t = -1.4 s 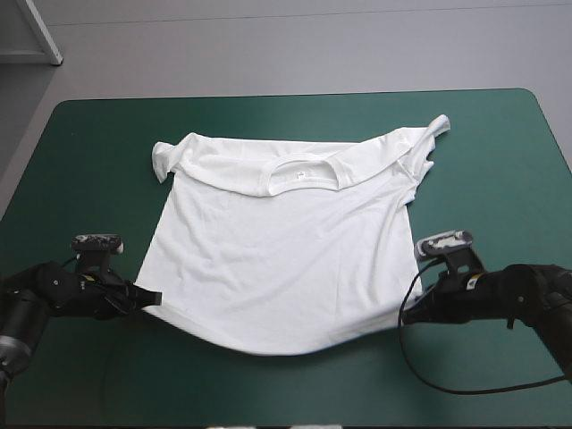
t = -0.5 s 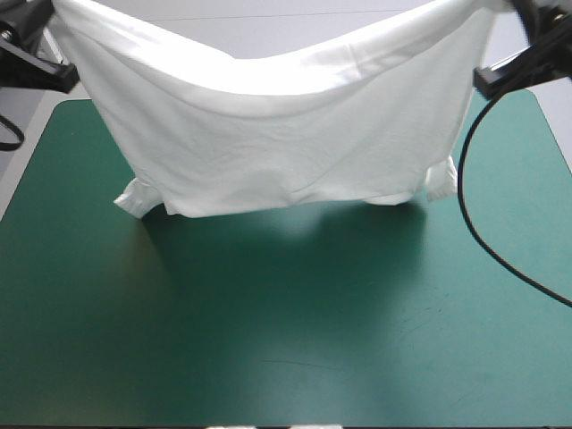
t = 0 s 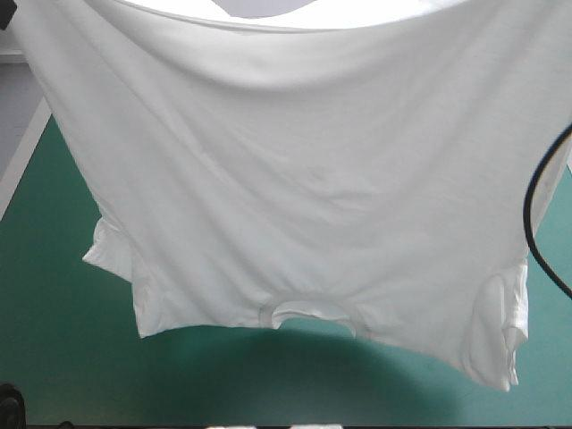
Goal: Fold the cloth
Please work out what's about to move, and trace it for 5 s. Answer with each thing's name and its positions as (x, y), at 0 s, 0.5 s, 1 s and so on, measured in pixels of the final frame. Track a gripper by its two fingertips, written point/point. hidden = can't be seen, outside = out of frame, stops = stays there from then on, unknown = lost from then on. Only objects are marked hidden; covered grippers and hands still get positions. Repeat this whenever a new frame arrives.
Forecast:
white t-shirt: (299, 179) (288, 140) (277, 100) (273, 92) (280, 129) (290, 184) (293, 211) (291, 219) (289, 226) stops
left gripper: outside outside outside (148, 97)/(145, 91) (147, 148)/(145, 144) (147, 253)/(144, 248) (148, 302)/(143, 294) (150, 310)/(141, 297) (153, 318)/(140, 301) (141, 220)/(137, 205) (161, 183)/(171, 170)
right gripper: outside outside outside (402, 81)/(404, 75) (401, 162)/(403, 156) (418, 270)/(421, 265) (428, 313)/(434, 305) (428, 316)/(439, 304) (429, 320)/(445, 302) (427, 241)/(438, 217) (420, 220)/(432, 199)

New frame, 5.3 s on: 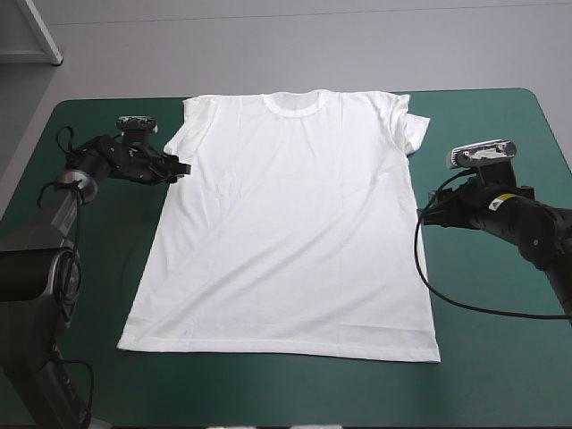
white t-shirt: (289, 227) (289, 227) (289, 227) (289, 227) (289, 227) (290, 224) (299, 191) (300, 172) (301, 153) (299, 154) (297, 162)
left gripper: (178, 179)/(190, 168) (190, 183)/(197, 176) (200, 185)/(203, 181) (200, 185)/(203, 181) (200, 185)/(203, 181) (198, 181)/(200, 176) (176, 129)/(175, 123) (171, 109)/(169, 104) (166, 90)/(163, 84) (166, 112)/(165, 105) (169, 151)/(169, 145)
right gripper: (418, 217)/(431, 196) (419, 216)/(431, 193) (413, 210)/(426, 189) (393, 193)/(406, 181) (377, 189)/(394, 191) (378, 183)/(381, 179) (393, 119)/(396, 114) (400, 102)/(402, 96) (406, 85)/(408, 78) (408, 112)/(409, 106) (406, 158)/(408, 153)

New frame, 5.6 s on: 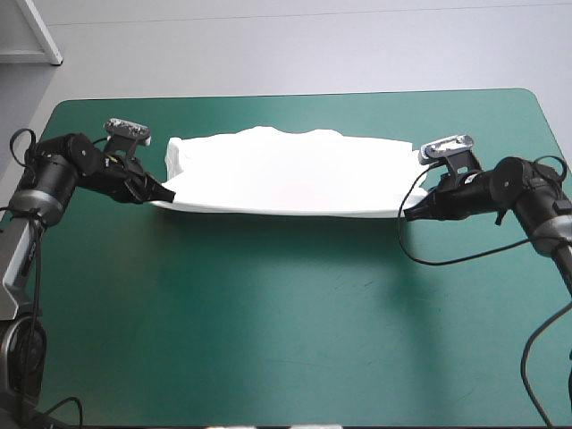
white t-shirt: (293, 173) (295, 223) (296, 256) (297, 263) stops
left gripper: (173, 199)/(174, 194) (166, 263)/(169, 257) (162, 296)/(160, 286) (161, 269)/(154, 252) (161, 239)/(167, 224) (161, 314)/(174, 299) (171, 321)/(176, 313) (172, 323)/(176, 316) (171, 326)/(174, 320) (168, 330)/(171, 324) (161, 318)/(163, 312)
right gripper: (405, 216)/(407, 211) (414, 282)/(416, 276) (422, 315)/(429, 305) (431, 286)/(444, 264) (439, 246)/(451, 221) (430, 292)/(448, 269) (430, 301)/(444, 280) (428, 334)/(446, 314) (426, 338)/(439, 323) (425, 339)/(431, 330) (431, 330)/(438, 319)

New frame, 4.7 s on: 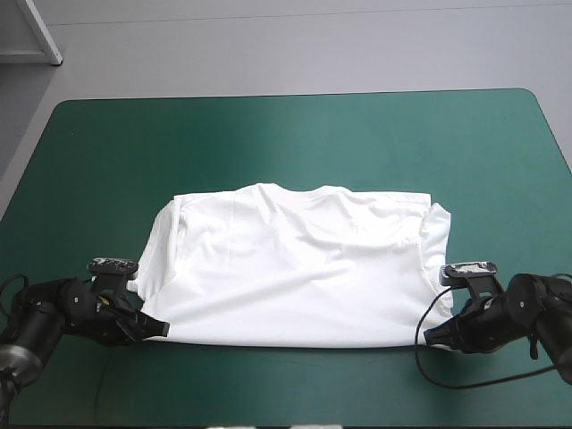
white t-shirt: (296, 268) (297, 260) (298, 252) (295, 249) (297, 245) stops
left gripper: (166, 332)/(169, 326) (157, 307)/(159, 301) (149, 280)/(150, 274) (165, 228)/(167, 222) (178, 215)/(176, 207) (194, 208)/(184, 193) (238, 220)/(231, 205) (278, 239)/(278, 230) (299, 249)/(301, 243) stops
right gripper: (425, 339)/(427, 333) (436, 323)/(447, 307) (445, 304)/(464, 280) (423, 250)/(426, 244) (416, 218)/(422, 209) (422, 204)/(437, 190) (435, 209)/(440, 203) (445, 214)/(448, 208) (440, 220)/(444, 224) (426, 227)/(433, 242) (419, 231)/(426, 248)

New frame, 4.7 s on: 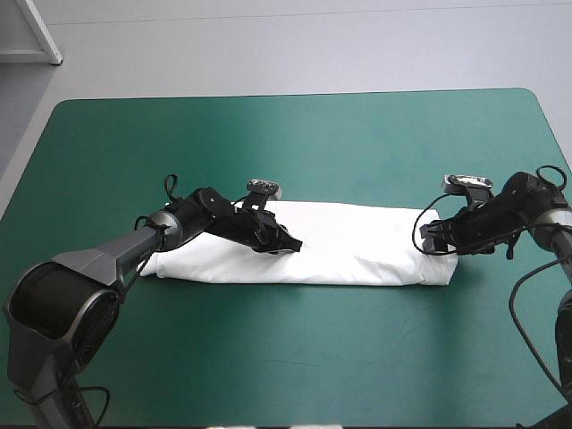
white t-shirt: (296, 244) (296, 244) (291, 243) (284, 241) (259, 238) (231, 240) (222, 242) stops
left gripper: (299, 249)/(301, 243) (299, 249)/(302, 243) (299, 249)/(302, 243) (274, 236)/(277, 230) (178, 187)/(183, 179) (144, 188)/(148, 180) (142, 190)/(146, 182) (146, 191)/(149, 183) (147, 195)/(150, 186) (150, 194)/(154, 185) (151, 193)/(155, 184)
right gripper: (422, 231)/(429, 248) (417, 231)/(424, 248) (409, 231)/(416, 248) (391, 217)/(397, 228) (316, 195)/(324, 199) (212, 212)/(221, 217) (174, 228)/(182, 232) (186, 228)/(209, 230) (266, 207)/(275, 221) (276, 219)/(281, 236) (272, 231)/(283, 246)

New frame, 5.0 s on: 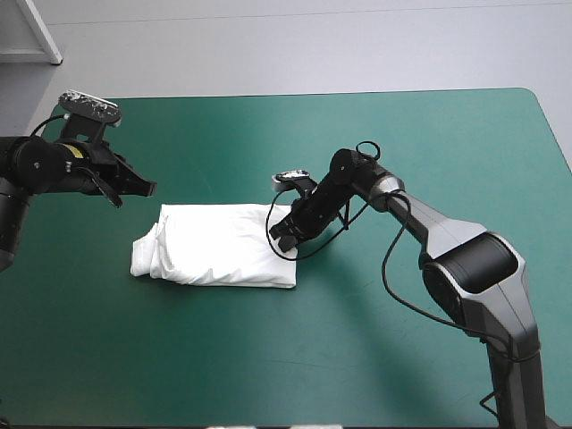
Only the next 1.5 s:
white t-shirt: (219, 245) (323, 217) (386, 209) (450, 201)
right gripper: (271, 232)/(283, 247) (358, 193)/(375, 201) (414, 180)/(428, 193) (469, 167)/(481, 185)

